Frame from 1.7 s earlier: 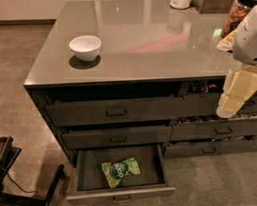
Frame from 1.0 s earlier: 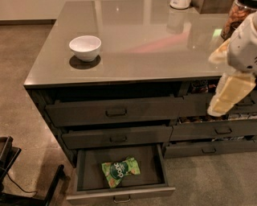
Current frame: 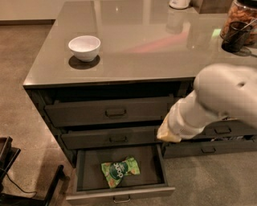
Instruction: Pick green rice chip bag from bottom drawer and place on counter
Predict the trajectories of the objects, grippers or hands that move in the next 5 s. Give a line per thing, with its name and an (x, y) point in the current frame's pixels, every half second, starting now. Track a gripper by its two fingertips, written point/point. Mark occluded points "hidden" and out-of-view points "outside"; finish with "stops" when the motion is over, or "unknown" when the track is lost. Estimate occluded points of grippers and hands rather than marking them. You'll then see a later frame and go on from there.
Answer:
robot gripper: (160, 130)/(158, 138) (156, 134)/(155, 142) (153, 139)/(151, 146) (148, 145)/(146, 151) (143, 151)/(141, 158) (141, 155)/(139, 161) (140, 158)/(139, 164) (138, 162)/(137, 167) (132, 166)/(131, 171) (131, 167)/(130, 173) (129, 168)/(128, 174)

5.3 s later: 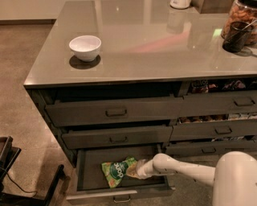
robot gripper: (128, 169)/(126, 174) (125, 159)/(126, 182) (125, 152)/(127, 188) (124, 152)/(126, 188) (124, 151)/(126, 186) (124, 150)/(127, 184) (124, 148)/(127, 181) (124, 150)/(127, 183) (124, 151)/(126, 184) (123, 152)/(125, 184) (122, 153)/(125, 184)

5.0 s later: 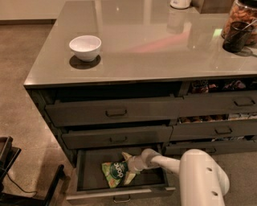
green rice chip bag: (120, 171) (120, 171) (120, 171) (121, 171) (125, 172) (129, 169) (131, 161) (131, 159) (133, 157) (136, 150) (137, 149)
robot gripper: (122, 153)/(125, 184) (122, 157)/(124, 181) (122, 161)/(123, 177) (123, 163)/(125, 176) (127, 164)/(128, 176) (131, 161)/(131, 174) (134, 153)/(134, 166) (134, 151)/(134, 164) (135, 149)/(135, 162) (139, 141)/(139, 155) (142, 140)/(141, 155)

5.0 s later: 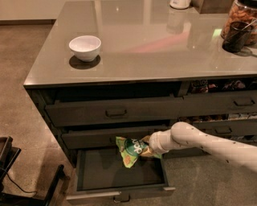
green rice chip bag: (137, 149) (138, 146) (139, 137) (142, 121) (143, 115) (147, 106) (149, 91) (151, 70) (151, 67) (144, 61) (136, 51)
robot gripper: (142, 140)/(141, 155) (143, 136)/(141, 152) (145, 126)/(142, 143) (146, 109)/(144, 125) (146, 103)/(144, 119) (150, 93)/(147, 111) (153, 76)/(151, 96) (154, 51)/(152, 74) (154, 49)/(152, 72) (146, 43)/(145, 65) (139, 35)/(138, 56)

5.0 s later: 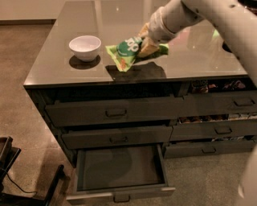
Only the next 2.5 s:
green rice chip bag: (136, 51) (134, 47) (135, 46) (135, 48) (135, 49) (135, 50)
robot gripper: (139, 35)/(138, 56) (136, 32)/(136, 51) (137, 32)/(137, 50) (138, 25)/(137, 55) (139, 19)/(138, 60) (140, 14)/(139, 64)

